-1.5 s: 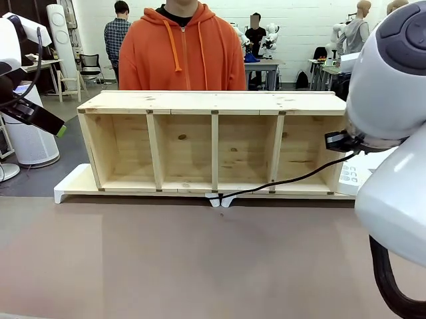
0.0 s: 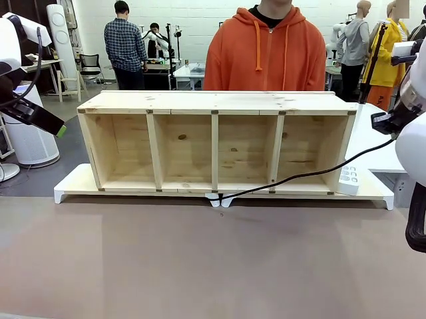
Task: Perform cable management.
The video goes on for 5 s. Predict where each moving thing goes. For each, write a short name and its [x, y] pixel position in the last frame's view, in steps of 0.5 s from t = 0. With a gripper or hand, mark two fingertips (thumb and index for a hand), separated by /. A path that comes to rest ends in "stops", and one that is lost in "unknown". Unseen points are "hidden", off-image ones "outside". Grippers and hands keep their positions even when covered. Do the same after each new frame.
black power cable with plug: [310, 174] [316, 175] [322, 176] [325, 178] [322, 186] [319, 192] [319, 192] [315, 190] stops
robot's right gripper: [402, 134]/[395, 135] [414, 135]/[407, 135] outside [420, 108]/[414, 109] [402, 113]/[397, 113] [400, 111]/[395, 112] [400, 112]/[395, 113] [389, 109]/[385, 110] [384, 109]/[379, 109] stops

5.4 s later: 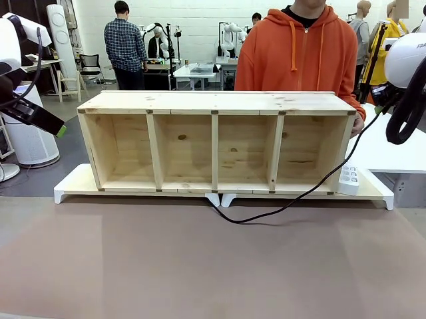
black power cable with plug: [312, 189] [312, 189] [312, 188] [312, 187] [312, 190] [311, 191] [314, 187] [318, 184] [323, 198] [339, 216] [352, 225]
human hand: [349, 132]/[351, 137] [370, 119]/[370, 128] [376, 116]/[366, 123] [375, 117]/[363, 124] [372, 120]/[362, 128] [371, 120]/[363, 130] [379, 118]/[371, 128] [386, 118]/[383, 126] [378, 122]/[385, 124] outside outside
robot's right gripper: [383, 111]/[378, 112] [383, 111]/[378, 112] [383, 111]/[378, 112] [387, 111]/[375, 112] [394, 113]/[370, 114] [397, 113]/[368, 114] stops

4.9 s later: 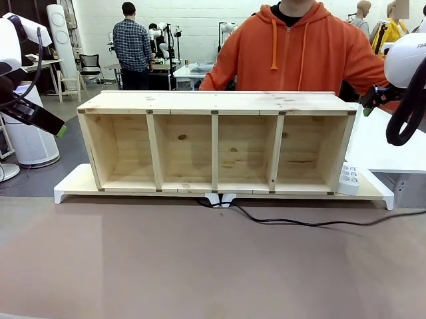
black power cable with plug: [353, 223] [347, 231] [341, 230] [335, 229] [333, 229] [333, 229] [332, 228] [330, 228] [333, 229] stops
human hand: outside [385, 122]/[391, 126] [373, 123]/[378, 127] [356, 136]/[364, 141] [347, 153]/[354, 159] [345, 156]/[350, 161] [345, 157]/[349, 161] [345, 156]/[349, 160] [347, 158]/[351, 162] [346, 159]/[352, 162] [345, 162]/[354, 162]

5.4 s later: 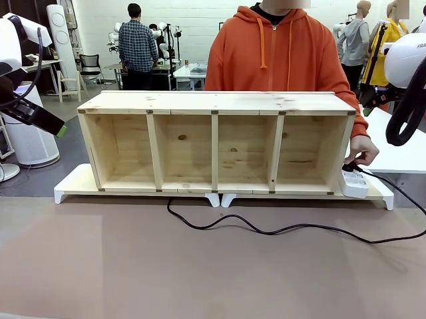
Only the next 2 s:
human hand: [345, 162]/[355, 163] [347, 162]/[355, 163] [347, 155]/[353, 157] [346, 148]/[351, 151] [346, 142]/[349, 146]

